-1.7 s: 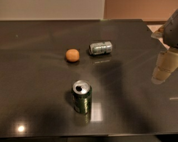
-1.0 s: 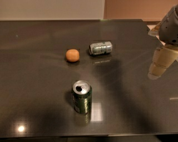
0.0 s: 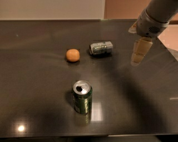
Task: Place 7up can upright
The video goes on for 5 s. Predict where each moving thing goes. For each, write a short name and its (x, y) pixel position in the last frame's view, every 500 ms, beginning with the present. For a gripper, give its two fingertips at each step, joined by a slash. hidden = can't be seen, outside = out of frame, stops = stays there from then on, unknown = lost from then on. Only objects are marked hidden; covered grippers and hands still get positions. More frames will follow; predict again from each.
robot gripper: (134, 64)/(130, 31) (126, 59)/(120, 30) (118, 56)/(112, 29) (112, 54)/(105, 30) (106, 54)/(99, 30) (103, 55)/(96, 32) (100, 57)/(92, 35) (98, 58)/(91, 38) (96, 58)/(91, 43) (95, 56)/(91, 43) (94, 52)/(91, 40)

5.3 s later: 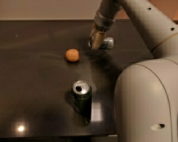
silver 7up can: (101, 43) (101, 42) (100, 42) (100, 42) (101, 43) (102, 45) (104, 47) (104, 48) (104, 49) (104, 49) (105, 50)
robot gripper: (94, 49)/(91, 38) (93, 46)/(91, 36) (93, 44)/(91, 34) (93, 42)/(92, 33) (94, 43)/(95, 34) (96, 43)/(97, 34) (98, 44)/(100, 35) (98, 45)/(102, 36) (99, 45)/(103, 37) (100, 49)/(106, 37) (102, 52)/(109, 36)

